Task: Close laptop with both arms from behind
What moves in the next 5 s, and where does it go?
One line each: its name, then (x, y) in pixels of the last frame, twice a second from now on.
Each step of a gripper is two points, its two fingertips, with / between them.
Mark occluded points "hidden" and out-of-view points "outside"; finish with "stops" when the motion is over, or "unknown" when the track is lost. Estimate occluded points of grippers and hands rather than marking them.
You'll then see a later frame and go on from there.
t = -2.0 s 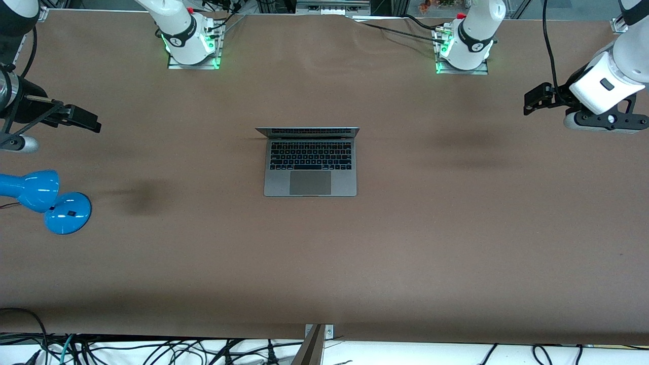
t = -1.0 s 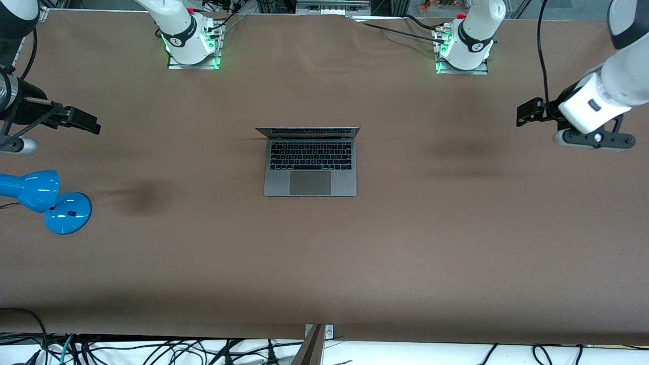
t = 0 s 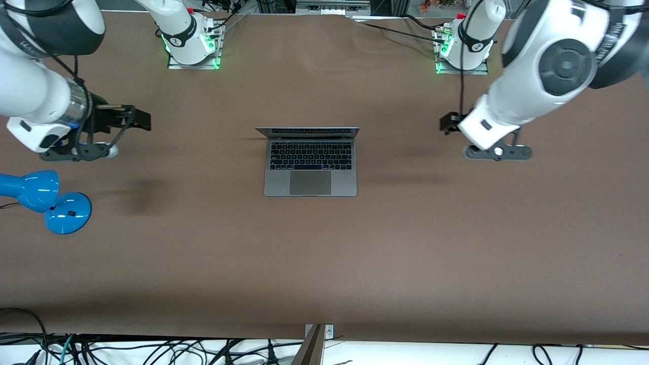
robot's left gripper: (449, 130)/(486, 130) (404, 120)/(438, 115) (375, 108)/(408, 103) (357, 97)/(380, 92) (349, 98)/(350, 98) (339, 106)/(339, 106) (344, 116)/(344, 115) (349, 124)/(349, 124) (347, 132)/(347, 132) (347, 134)/(347, 134) (347, 143)/(348, 143)
robot's right gripper: (111, 129)/(148, 127) (163, 125)/(199, 121) (210, 117)/(245, 114) (246, 109)/(269, 108) (262, 109)/(263, 109) (267, 114)/(267, 114) (270, 122)/(271, 122) (271, 126)/(271, 126) (272, 136)/(272, 136) (270, 146)/(270, 146) (270, 155)/(270, 155)

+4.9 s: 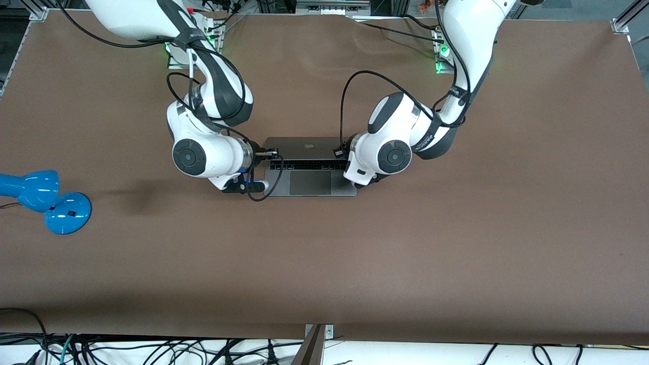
robot's left gripper: (348, 142)/(348, 142) (349, 149)/(349, 149) (349, 155)/(349, 155) (349, 159)/(349, 159) (348, 163)/(349, 163) (347, 167)/(348, 167) (347, 167)/(348, 167) (343, 173)/(357, 166) (349, 177)/(374, 167) (387, 155)/(417, 146) (469, 117)/(506, 112)
robot's right gripper: (270, 154)/(270, 154) (269, 162)/(269, 162) (268, 170)/(268, 170) (270, 179)/(270, 178) (269, 184)/(269, 184) (269, 187)/(269, 187) (269, 189)/(270, 189) (256, 192)/(272, 187) (214, 173)/(246, 170) (155, 148)/(193, 148) (108, 125)/(148, 129)

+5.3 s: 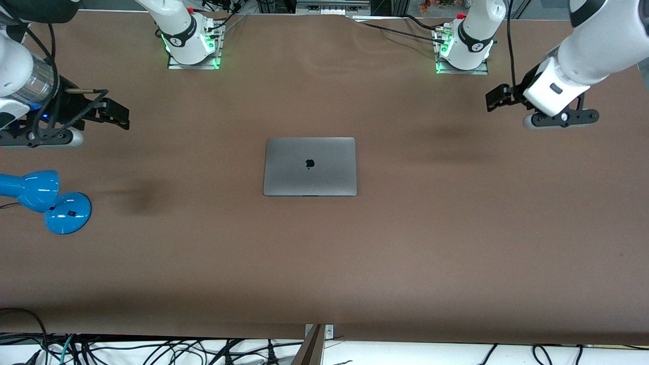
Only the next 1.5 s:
robot's left gripper: (490, 106)/(528, 103) (520, 95)/(560, 94) (505, 100)/(546, 100) (495, 108)/(534, 107)
robot's right gripper: (86, 126)/(127, 126) (65, 126)/(107, 128) (54, 118)/(96, 121) (57, 118)/(98, 121)

